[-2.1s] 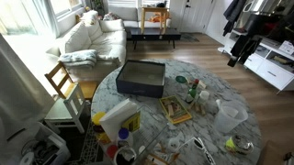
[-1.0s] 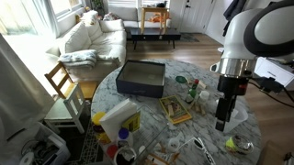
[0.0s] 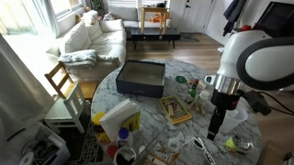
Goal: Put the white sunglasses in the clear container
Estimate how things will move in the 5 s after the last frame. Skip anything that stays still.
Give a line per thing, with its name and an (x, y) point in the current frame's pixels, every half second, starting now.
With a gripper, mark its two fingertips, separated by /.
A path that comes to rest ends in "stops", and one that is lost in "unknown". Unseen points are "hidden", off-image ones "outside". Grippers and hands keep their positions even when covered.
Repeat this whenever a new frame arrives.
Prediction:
white sunglasses: (199, 151) (199, 151) (199, 151) (199, 151) (199, 151) (200, 151) (203, 150) (202, 145) (195, 130) (182, 115) (174, 104)
gripper: (215, 127)/(211, 138) (211, 131)/(207, 145) (213, 142)/(209, 155) (208, 143)/(204, 156) (202, 140)/(198, 154) (200, 137)/(197, 148) (197, 139)/(196, 143) (196, 137)/(196, 138) (189, 120)/(188, 121) (176, 104)/(176, 105) (169, 90)/(169, 92)

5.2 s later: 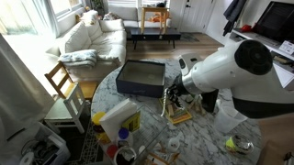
white sunglasses: (171, 101) (170, 104) (170, 104) (166, 107) (162, 110) (160, 116) (157, 116) (155, 117) (151, 115) (147, 115) (147, 115)
gripper: (168, 90)/(168, 92) (166, 93)/(166, 95) (166, 93)/(166, 95) (164, 94)/(163, 96) (160, 100)/(159, 102) (157, 107)/(157, 109) (157, 110)/(156, 111) (156, 104)/(153, 111) (156, 100)/(152, 110) (160, 88)/(152, 103) (167, 83)/(158, 94)

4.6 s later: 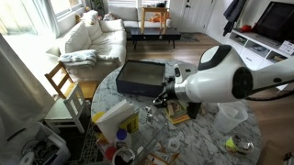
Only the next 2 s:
gripper: (161, 85)/(153, 100) (169, 86)/(159, 97) (172, 103)/(165, 114) (183, 103)/(177, 114) (187, 79)/(183, 88)

